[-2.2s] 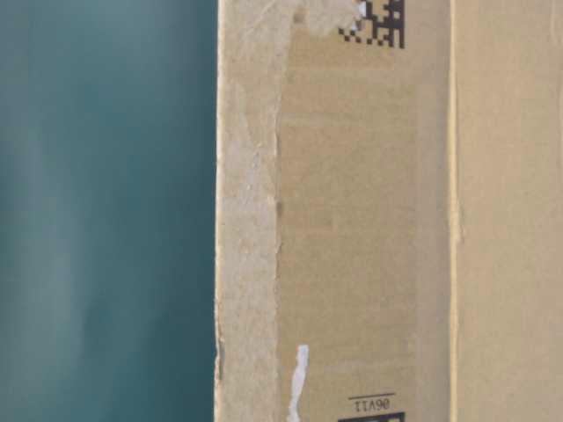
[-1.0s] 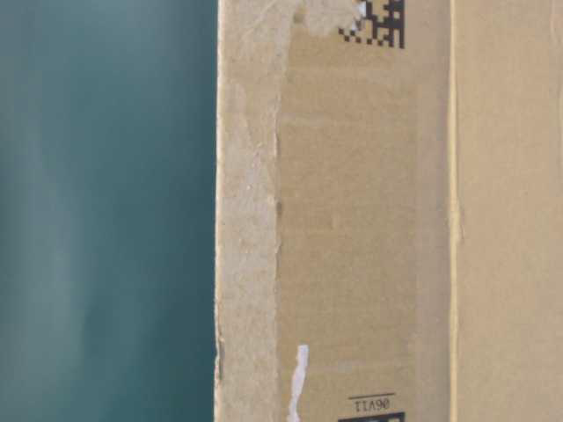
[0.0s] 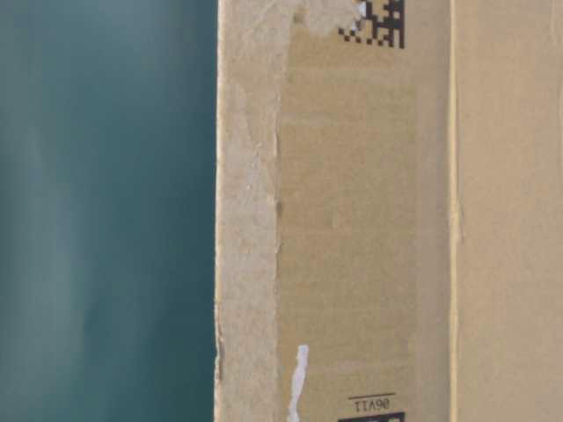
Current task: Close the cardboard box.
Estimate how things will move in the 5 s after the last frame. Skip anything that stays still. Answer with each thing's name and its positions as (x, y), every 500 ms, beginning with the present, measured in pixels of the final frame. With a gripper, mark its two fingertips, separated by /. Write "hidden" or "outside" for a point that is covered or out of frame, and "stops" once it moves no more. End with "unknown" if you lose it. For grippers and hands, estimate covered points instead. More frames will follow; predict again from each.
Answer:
left gripper: outside outside outside (300, 290)/(295, 286) (299, 215)/(293, 212) (323, 172)/(317, 169) (347, 180)/(340, 176) stops
right gripper: outside (286, 110)/(281, 113) (310, 93)/(304, 97) (327, 104)/(322, 107) (327, 104)/(321, 107) (325, 104)/(320, 107) (320, 106)/(314, 109) (255, 117)/(248, 122) outside outside (260, 19)/(249, 24)

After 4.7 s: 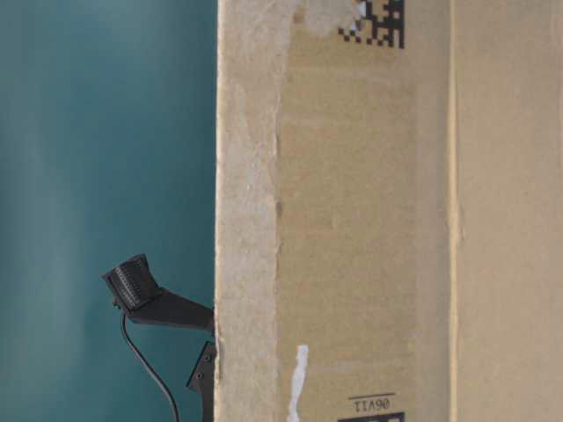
cardboard box: (409, 211) (412, 211) (436, 216) (436, 216) (428, 216) (428, 216) (428, 216) (420, 216) (416, 216) (431, 216) (457, 215)
left gripper: (347, 181)/(340, 177) (347, 180)/(340, 176) (349, 180)/(340, 176) (356, 181)/(347, 176) (225, 205)/(216, 198) (249, 227)/(242, 222) (275, 249)/(269, 245) (259, 250)/(252, 245) (249, 276)/(242, 271) (296, 320)/(288, 314) (367, 354)/(359, 348)
right gripper: outside (260, 19)/(249, 24) (383, 59)/(373, 64) (401, 82)/(390, 86) (400, 85)/(389, 90) (399, 86)/(388, 90) (399, 87)/(387, 91) (398, 87)/(387, 91) (398, 87)/(386, 91) (396, 89)/(384, 93) (392, 91)/(380, 97)

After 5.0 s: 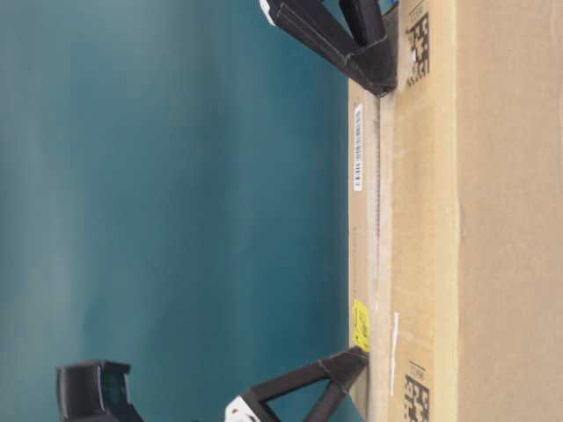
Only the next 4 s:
left gripper: (367, 354)/(359, 348) (371, 354)/(362, 347) (352, 349)/(340, 341) (348, 365)/(331, 356) (380, 373)/(364, 366) (387, 371)/(371, 364) stops
right gripper: (392, 91)/(380, 97) (377, 99)/(366, 106) (375, 100)/(364, 106) (374, 100)/(363, 106) (378, 98)/(365, 106) stops

